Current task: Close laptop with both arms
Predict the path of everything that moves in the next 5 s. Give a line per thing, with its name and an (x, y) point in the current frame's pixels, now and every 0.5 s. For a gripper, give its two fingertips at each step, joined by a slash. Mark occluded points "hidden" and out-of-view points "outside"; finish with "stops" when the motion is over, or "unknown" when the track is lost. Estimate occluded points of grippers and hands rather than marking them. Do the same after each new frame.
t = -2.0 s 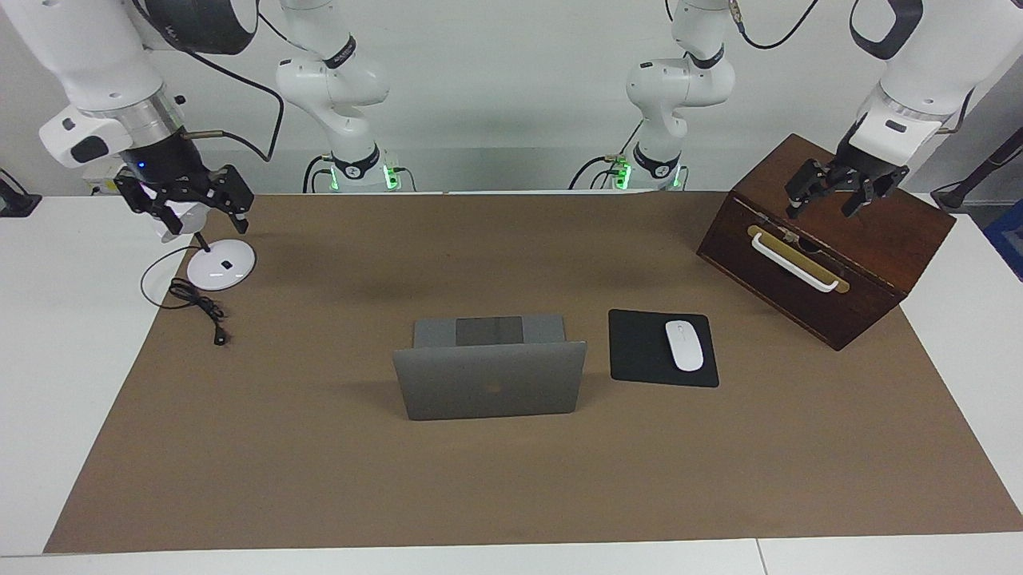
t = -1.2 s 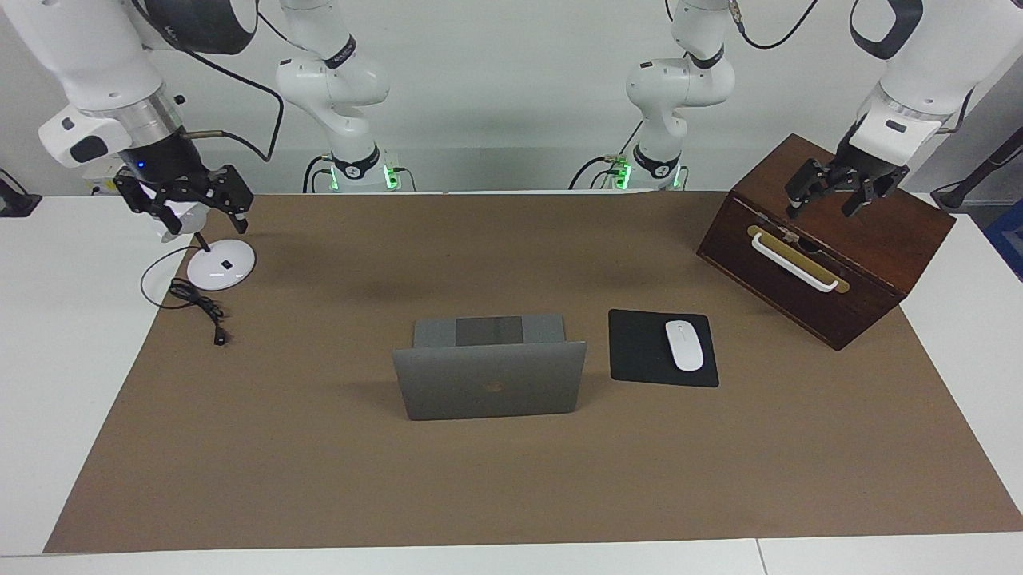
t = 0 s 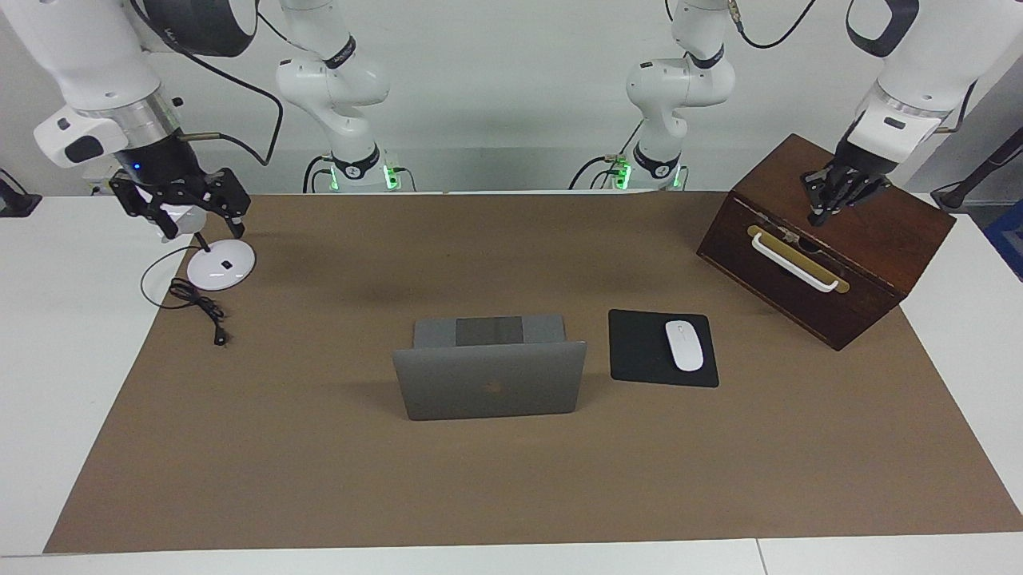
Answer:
robot's left gripper: (816, 221)/(817, 221) (781, 250)/(782, 250) (715, 264)/(715, 265) (663, 274)/(663, 274) (616, 287)/(617, 287) (586, 310)/(587, 310) (564, 322)/(564, 322) (549, 325)/(549, 325) stops
robot's right gripper: (177, 235)/(238, 234) (178, 237)/(240, 237) (233, 239)/(273, 243) (330, 241)/(331, 241) (398, 259)/(399, 259) (415, 292)/(415, 292) (409, 303)/(409, 304) (430, 332)/(431, 333) (458, 358)/(459, 358) (467, 377)/(467, 377) (470, 400)/(470, 400)

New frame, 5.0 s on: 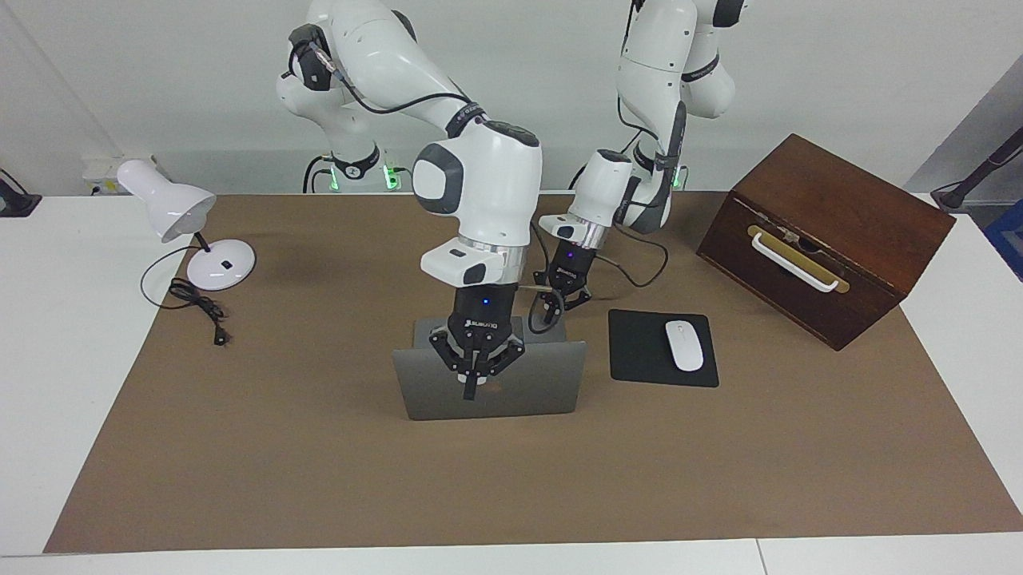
robot's right gripper: (470, 400)/(470, 400) (482, 399)/(482, 399) (486, 398)/(486, 398) (492, 397)/(493, 397) (501, 393)/(501, 393) (507, 388)/(507, 389) (511, 379)/(511, 379) (509, 373)/(509, 374) (515, 368)/(515, 368) stops

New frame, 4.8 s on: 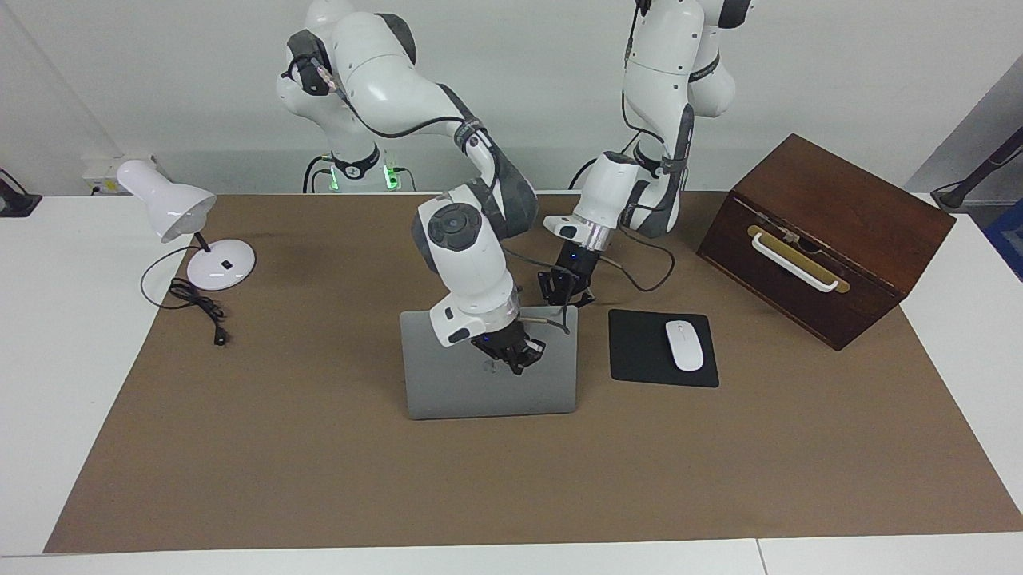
robot's left gripper: (551, 325)/(551, 326) (551, 325)/(551, 326) (551, 325)/(551, 326) (551, 325)/(551, 326) (551, 325)/(551, 326) (551, 326)/(552, 326) (553, 327)/(554, 327) (553, 327)/(554, 327) (556, 328)/(556, 328) (569, 329)/(570, 329) (578, 325)/(578, 325)
robot's right gripper: (518, 370)/(518, 370) (517, 362)/(517, 362) (511, 352)/(512, 353) (512, 350)/(513, 350) (511, 350)/(511, 350) (512, 350)/(513, 350) (512, 350)/(512, 350) (500, 337)/(501, 338) (473, 317)/(473, 317) (356, 285)/(356, 285) (240, 260)/(240, 260)

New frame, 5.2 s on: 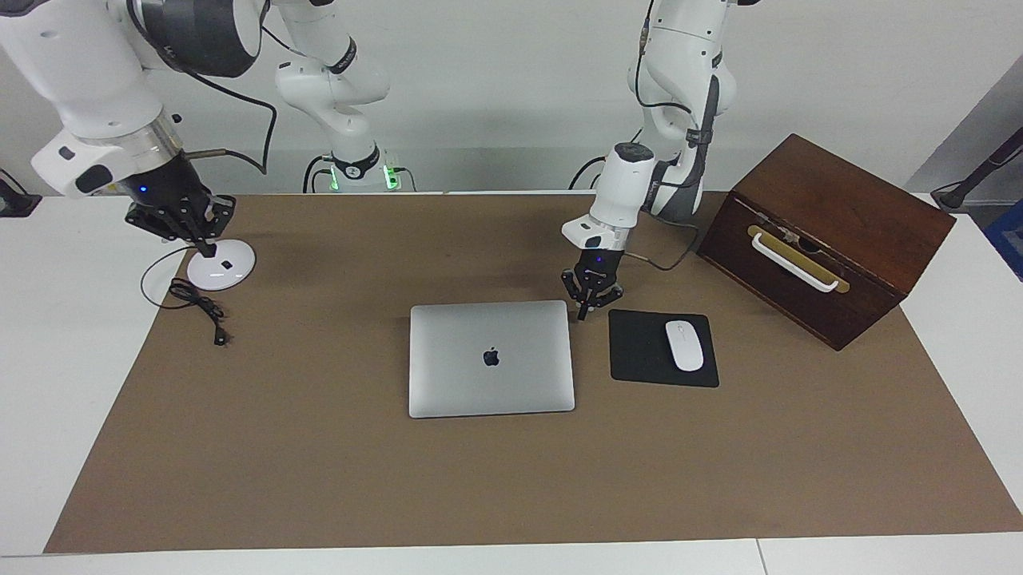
robot's left gripper: (581, 319)/(582, 319) (592, 304)/(593, 304) (640, 292)/(641, 292) (688, 271)/(688, 271) (762, 260)/(762, 260) (785, 247)/(823, 244) (789, 217)/(839, 213) stops
robot's right gripper: (208, 252)/(209, 252) (140, 248)/(188, 246) (153, 230)/(217, 228) (159, 229)/(224, 226) (154, 226)/(220, 226) (150, 211)/(215, 212) (142, 194)/(209, 194) (149, 203)/(214, 203) (154, 209)/(218, 209) stops

